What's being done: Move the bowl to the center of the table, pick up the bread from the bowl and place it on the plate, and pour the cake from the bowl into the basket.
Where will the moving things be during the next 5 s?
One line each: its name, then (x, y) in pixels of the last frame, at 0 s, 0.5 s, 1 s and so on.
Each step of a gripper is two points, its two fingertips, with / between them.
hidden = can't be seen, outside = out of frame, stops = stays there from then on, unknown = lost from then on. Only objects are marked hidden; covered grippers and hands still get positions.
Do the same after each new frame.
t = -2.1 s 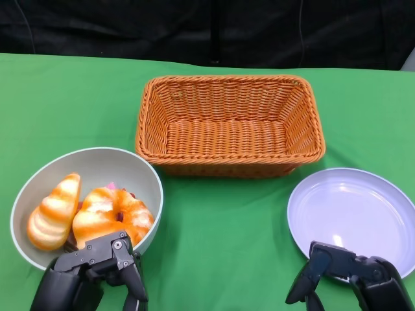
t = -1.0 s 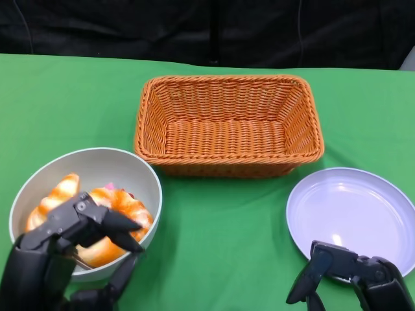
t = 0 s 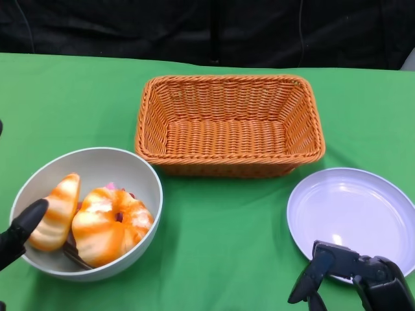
gray bowl: (87, 214) (87, 214) (88, 213) (108, 215) (139, 219) (170, 223) (205, 226) (215, 227) (221, 228) stops
ring-shaped bread: (54, 213) (54, 213) (56, 213) (75, 214) (106, 218) (137, 221) (172, 225) (182, 228) (188, 230) stops
ring-shaped bread: (112, 226) (112, 226) (113, 226) (132, 229) (162, 234) (193, 239) (228, 241) (239, 242) (245, 243) stops
chocolate cake slice: (82, 250) (82, 250) (83, 250) (101, 253) (130, 257) (160, 262) (195, 266) (206, 267) (212, 268) stops
bright pink cake slice: (115, 203) (115, 203) (117, 203) (133, 205) (159, 209) (185, 213) (215, 216) (224, 217) (230, 218) (228, 218) hidden
left gripper: (47, 201)/(1, 123) (37, 196)/(2, 142) (29, 207)/(7, 164) (42, 219)/(30, 176) (72, 225)/(63, 181) (101, 232)/(97, 185) (137, 235)/(134, 190) (148, 240)/(147, 196) (156, 243)/(152, 200) stops
right gripper: (312, 292)/(289, 302) (313, 292)/(289, 303) (313, 293)/(290, 304) (296, 286)/(274, 279) (269, 274)/(248, 237) (241, 262)/(222, 194) (222, 253)/(204, 180) (211, 253)/(191, 187) (204, 254)/(181, 189) (207, 251)/(184, 189) (204, 248)/(182, 189)

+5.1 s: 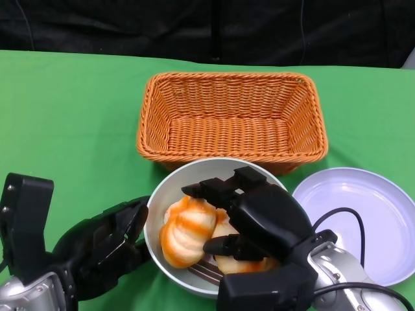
ring-shaped bread: (188, 229) (186, 226) (187, 223) (194, 208) (206, 189) (229, 166) (264, 162) (306, 173) (348, 183) (350, 210) (320, 198)
ring-shaped bread: (245, 242) (240, 241) (238, 240) (242, 236) (245, 222) (262, 208) (296, 209) (337, 219) (379, 230) (390, 236) (372, 240)
lavender plate: (358, 227) (357, 227) (357, 227) (357, 227) (357, 227) (357, 227) (357, 227) (358, 228) (358, 228) (359, 236) (354, 239)
chocolate cake slice: (210, 267) (206, 264) (205, 262) (205, 256) (208, 258) stops
left gripper: (157, 245)/(150, 203) (152, 240)/(145, 200) (147, 236)/(142, 197) (145, 234)/(140, 196) (144, 233)/(138, 196) (143, 232)/(137, 195) (143, 232)/(136, 195) (143, 232)/(136, 195) (143, 232)/(136, 194) (135, 216)/(130, 191) (132, 241)/(137, 172)
right gripper: (203, 247)/(182, 189) (196, 245)/(176, 198) (193, 243)/(176, 209) (205, 236)/(191, 209) (220, 221)/(206, 193) (246, 203)/(232, 169) (280, 201)/(267, 165) (318, 208)/(306, 174) (356, 216)/(346, 183) (351, 232)/(341, 183) (344, 227)/(345, 158)

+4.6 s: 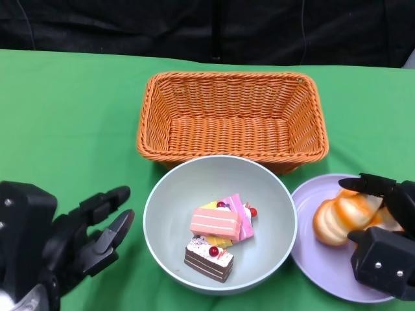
gray bowl: (220, 224) (220, 224) (220, 224) (220, 224) (212, 223) (212, 220) (206, 214) (217, 174) (237, 134) (238, 87) (229, 70)
ring-shaped bread: (348, 216) (313, 193) stops
ring-shaped bread: (391, 236) (368, 241) stops
lavender plate: (359, 238) (353, 239) (353, 239) (353, 239) (349, 239) stops
salmon pink cake slice: (216, 223) (216, 223) (216, 223) (216, 223) (208, 221) (208, 219) (205, 216) (214, 179) hidden hidden hidden
bright pink cake slice: (237, 217) (237, 217) (237, 217) (237, 217) (231, 213) (230, 209) (228, 203) (236, 164) hidden hidden hidden
yellow cake slice: (216, 226) (216, 226) (216, 226) (216, 226) (210, 224) (211, 223) (212, 221) (226, 186) hidden hidden hidden
left gripper: (133, 212)/(129, 190) (132, 249)/(139, 167) (137, 258)/(161, 202) (143, 267)/(182, 237) (152, 266)/(180, 255) (160, 269)/(174, 266) (167, 277)/(169, 270) (186, 249)/(190, 213) (213, 201)/(201, 139) (229, 144)/(195, 92) (222, 101)/(179, 82)
right gripper: (348, 236)/(338, 182) (343, 225)/(347, 152) (332, 228)/(339, 146) (321, 232)/(331, 140) (316, 239)/(326, 138) (324, 227)/(323, 152) (349, 255)/(325, 241) (347, 272)/(318, 278) (336, 275)/(306, 286) (329, 278)/(300, 288) (327, 283)/(299, 294)

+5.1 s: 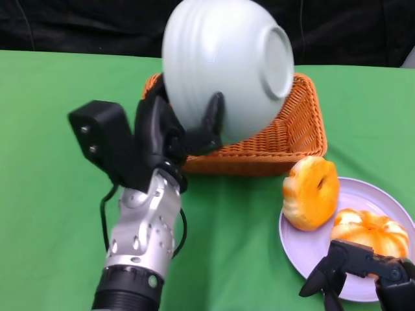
gray bowl: (226, 69) (191, 98) (196, 85) (203, 84) (205, 96) (212, 164) (193, 204) (181, 225) (179, 231) stops
left gripper: (219, 93)/(175, 81) (171, 98)/(151, 101) (171, 91)/(152, 95) (180, 109)/(152, 94) (189, 148)/(151, 102) (179, 231)/(179, 172) (165, 267)/(178, 242) (153, 288)/(171, 279) (147, 304)/(189, 274) (151, 295)/(208, 250) (181, 247)/(210, 234)
right gripper: (327, 284)/(300, 295) (326, 289)/(298, 299) (326, 290)/(298, 300) (329, 288)/(301, 298) (333, 286)/(305, 296) (338, 284)/(311, 292) (340, 284)/(313, 292) (338, 282)/(311, 292) (327, 276)/(300, 285) (309, 268)/(282, 277) (292, 262)/(265, 274)

